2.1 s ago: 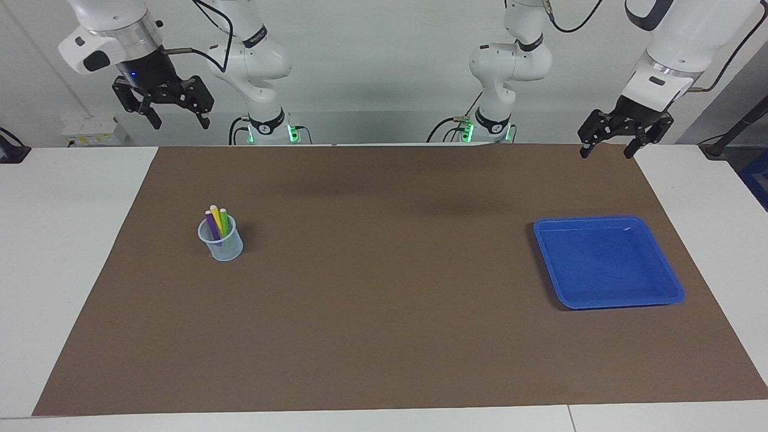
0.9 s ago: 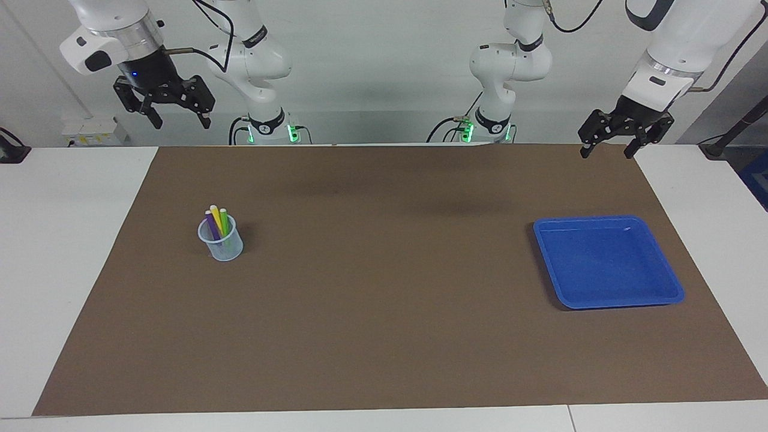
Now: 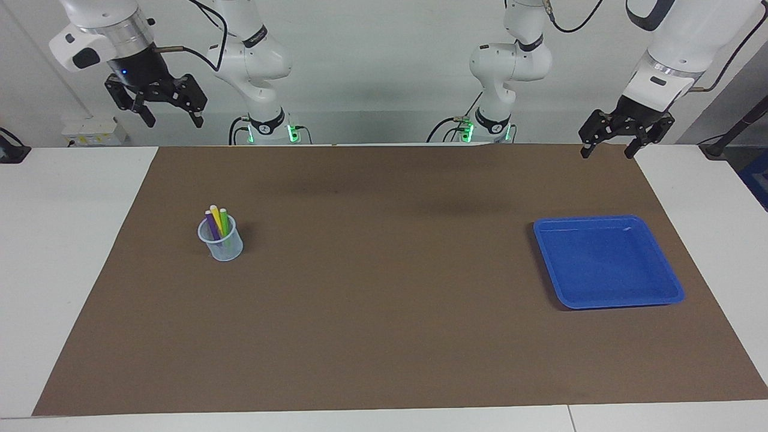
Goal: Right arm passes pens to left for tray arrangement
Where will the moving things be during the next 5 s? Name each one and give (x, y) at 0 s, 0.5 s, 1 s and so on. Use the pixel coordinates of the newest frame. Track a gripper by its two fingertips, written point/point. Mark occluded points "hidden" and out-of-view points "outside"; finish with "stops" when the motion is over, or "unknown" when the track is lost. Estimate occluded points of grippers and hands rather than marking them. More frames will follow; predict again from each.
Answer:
robot's right gripper: (152, 123)/(197, 124) (168, 148)/(211, 147) (194, 178)/(233, 176) (207, 194)/(245, 192) (221, 207)/(257, 204) (213, 210)/(247, 207) (215, 211)/(250, 208) (218, 210)/(252, 209) stops

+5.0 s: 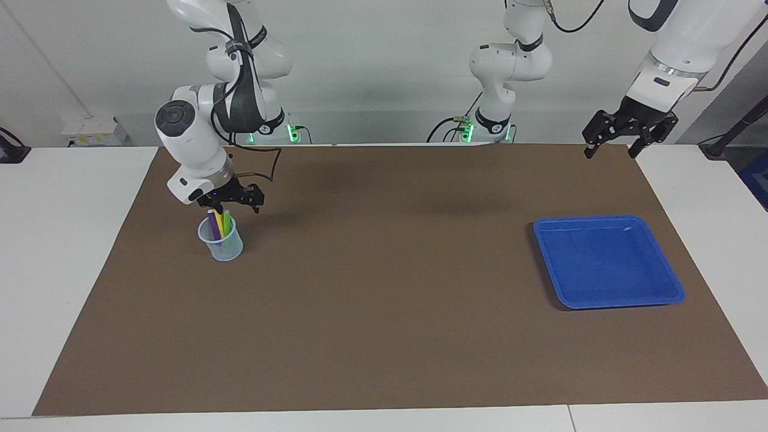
green pen: (227, 233) (227, 233) (227, 233) (227, 233) (227, 233) (227, 233) (227, 233) (227, 233) (227, 232) (226, 227) (222, 213)
robot's right gripper: (223, 212)/(257, 211) (221, 214)/(249, 212) (225, 215)/(243, 213) (225, 218)/(236, 216) (222, 220)/(237, 219) (222, 220)/(237, 218) (223, 220)/(235, 219) (224, 220)/(234, 219) (222, 219)/(229, 218) (221, 212)/(228, 211) (209, 196)/(217, 194)

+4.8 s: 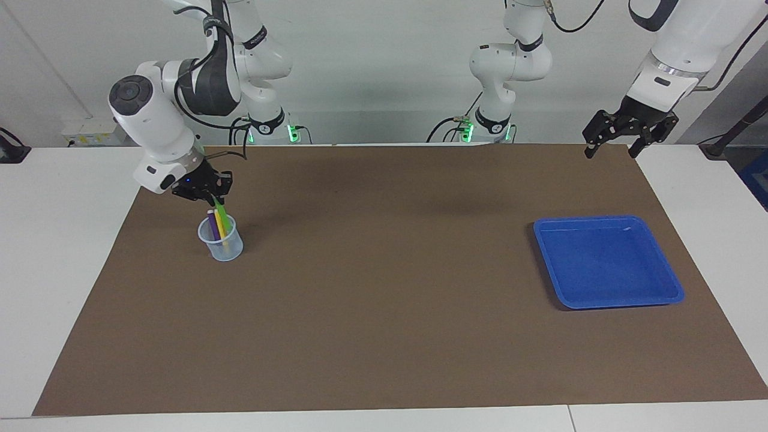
green pen: (224, 222) (220, 203) (247, 193) (289, 182) (334, 167) (365, 161) (392, 168) (418, 165) (437, 156) (445, 152) (457, 148)
robot's left gripper: (591, 155)/(632, 154) (591, 155)/(632, 154) (591, 155)/(632, 154) (597, 155)/(639, 154) (597, 156)/(638, 155) (580, 166)/(613, 157) (549, 163)/(571, 144) (524, 158)/(531, 134) (504, 163)/(503, 140) (475, 169)/(473, 145) (450, 164)/(449, 140)
robot's right gripper: (215, 204)/(222, 203) (205, 185)/(213, 183) (237, 175)/(245, 173) (293, 161)/(300, 158) (318, 151)/(324, 148) (350, 147)/(356, 144) (385, 153)/(391, 150) (397, 151)/(403, 149) (423, 140)/(430, 137) (438, 131)/(444, 127) (447, 130)/(454, 127)

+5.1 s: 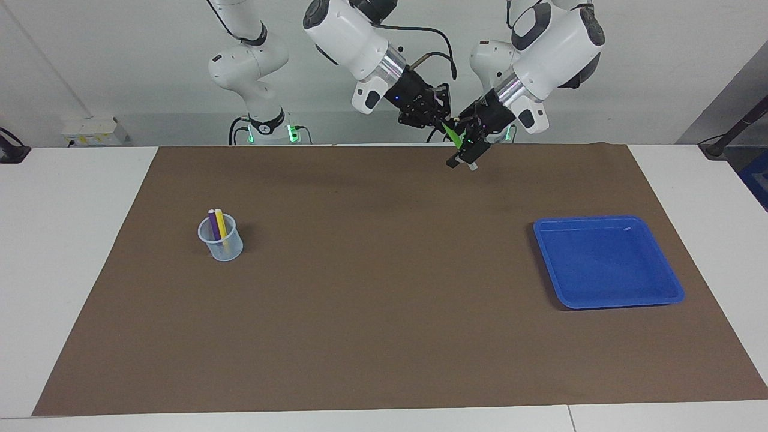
robot's left gripper: (450, 164)/(449, 140) (449, 159)/(453, 138) (449, 156)/(455, 138) (449, 149)/(456, 132) stops

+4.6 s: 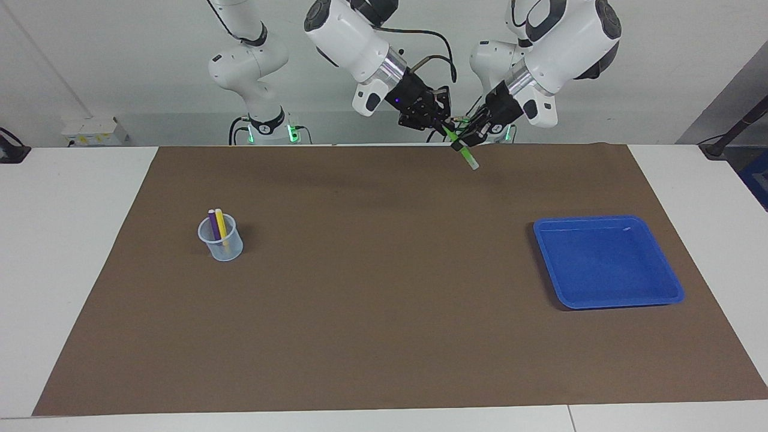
green pen: (462, 148) (464, 149) (467, 150) (480, 153) (515, 156) (554, 161) (584, 164) (599, 175) (600, 196) (604, 231) (599, 251)
robot's left gripper: (455, 148)/(456, 143) (455, 148)/(456, 144) (455, 148)/(456, 144) (470, 151)/(473, 148) (504, 154)/(508, 152) (544, 160)/(549, 158) (578, 161)/(584, 161) (597, 168)/(603, 168) (593, 193)/(600, 193) (599, 228)/(606, 228) (593, 248)/(599, 247)
robot's right gripper: (447, 132)/(454, 129) (441, 135)/(457, 127) (418, 136)/(450, 121) (365, 145)/(400, 130) (286, 175)/(324, 165) (234, 181)/(273, 174) (226, 192)/(262, 187) (211, 200)/(246, 194) (214, 205)/(248, 199) stops

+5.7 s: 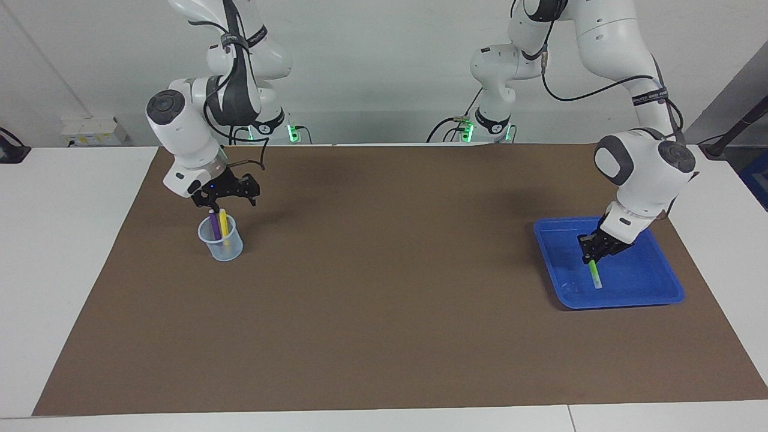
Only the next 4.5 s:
green pen: (593, 266) (581, 271) stops
yellow pen: (224, 232) (226, 232) (225, 232) (224, 232) (224, 232) (223, 231) (224, 227) (224, 218) (239, 195) (285, 182)
robot's left gripper: (584, 266)/(591, 266) (576, 269)/(582, 269) (575, 269)/(581, 269) (575, 270)/(581, 270) (575, 271)/(583, 270) (570, 270)/(589, 269) (570, 270)/(589, 269) (572, 270)/(592, 269) (575, 250)/(599, 250) (579, 225)/(604, 225)
robot's right gripper: (224, 211)/(258, 205) (216, 214)/(247, 207) (220, 215)/(239, 210) (215, 214)/(226, 212) (215, 215)/(226, 213) (216, 215)/(223, 213) (215, 214)/(222, 212) (213, 198)/(221, 196) (222, 175)/(230, 172) (277, 166)/(284, 163)

